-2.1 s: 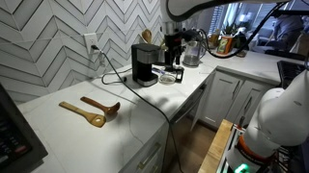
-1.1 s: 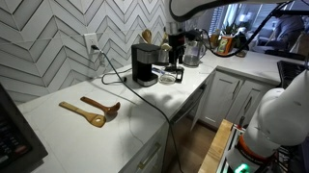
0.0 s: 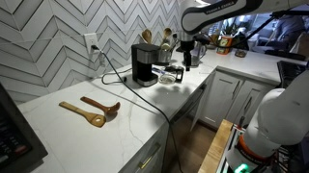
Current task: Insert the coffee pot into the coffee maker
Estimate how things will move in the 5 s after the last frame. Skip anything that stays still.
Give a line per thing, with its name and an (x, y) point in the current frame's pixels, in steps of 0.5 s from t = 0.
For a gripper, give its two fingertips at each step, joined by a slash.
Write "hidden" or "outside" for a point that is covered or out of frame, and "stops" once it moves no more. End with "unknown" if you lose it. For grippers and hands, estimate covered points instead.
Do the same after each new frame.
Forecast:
gripper: (186, 65)/(188, 71) (186, 65)/(188, 71) (186, 64)/(189, 70) (181, 67)/(186, 73) (180, 68)/(185, 74) (180, 67)/(184, 73) (180, 69)/(182, 74) (180, 72)/(181, 74) (180, 71)/(181, 75) (178, 71)/(179, 74) (177, 71)/(178, 73)

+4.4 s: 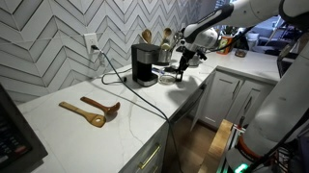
glass coffee pot with black handle: (170, 75) (169, 75) (168, 74) (168, 73) (167, 72) (164, 71) (161, 71) (159, 71) (157, 72) stops
gripper: (179, 71)/(180, 74) (177, 71)/(178, 73) (177, 71)/(178, 73) (177, 69)/(178, 71) (176, 68)/(177, 70) (172, 67)/(173, 69) (169, 68)/(170, 69) (168, 67)/(168, 69) (166, 68)/(165, 69) stops

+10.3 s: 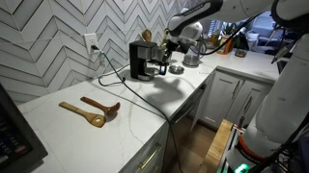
gripper: (163, 64)/(162, 66) (163, 63)/(161, 65) (163, 63)/(162, 65) (163, 62)/(162, 64) (165, 61)/(164, 63) (165, 61)/(165, 63) (165, 61)/(164, 62) (164, 60)/(164, 62) stops

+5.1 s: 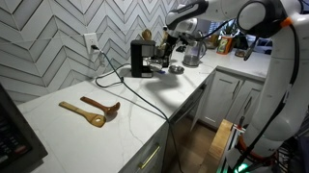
glass coffee pot with black handle: (157, 63) (158, 63) (156, 63) (156, 63) (155, 63) (154, 63) (153, 63) (152, 63) (150, 63) stops
gripper: (164, 58)/(165, 60) (166, 58)/(166, 60) (163, 59)/(164, 61) (163, 59)/(163, 61) (164, 58)/(164, 60) (162, 58)/(163, 59) (161, 58)/(162, 59) (159, 58)/(159, 59) (158, 58)/(159, 59) (156, 58)/(156, 60) (155, 58)/(156, 60)

